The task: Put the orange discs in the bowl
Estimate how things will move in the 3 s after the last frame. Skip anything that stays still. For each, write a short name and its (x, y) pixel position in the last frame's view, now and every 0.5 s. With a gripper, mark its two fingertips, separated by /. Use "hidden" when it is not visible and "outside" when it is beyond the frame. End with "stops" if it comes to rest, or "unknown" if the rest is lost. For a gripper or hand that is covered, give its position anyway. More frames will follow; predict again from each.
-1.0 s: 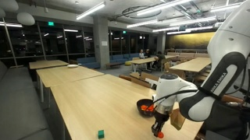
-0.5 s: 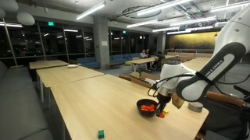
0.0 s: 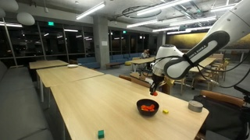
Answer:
orange disc: (155, 94) (148, 96) (146, 106) stops
gripper: (154, 92)/(152, 95) (146, 92)/(145, 94) (148, 92)/(145, 96) (154, 89)/(151, 95) (168, 84)/(166, 90) (189, 76)/(187, 80) (200, 77)/(196, 80)

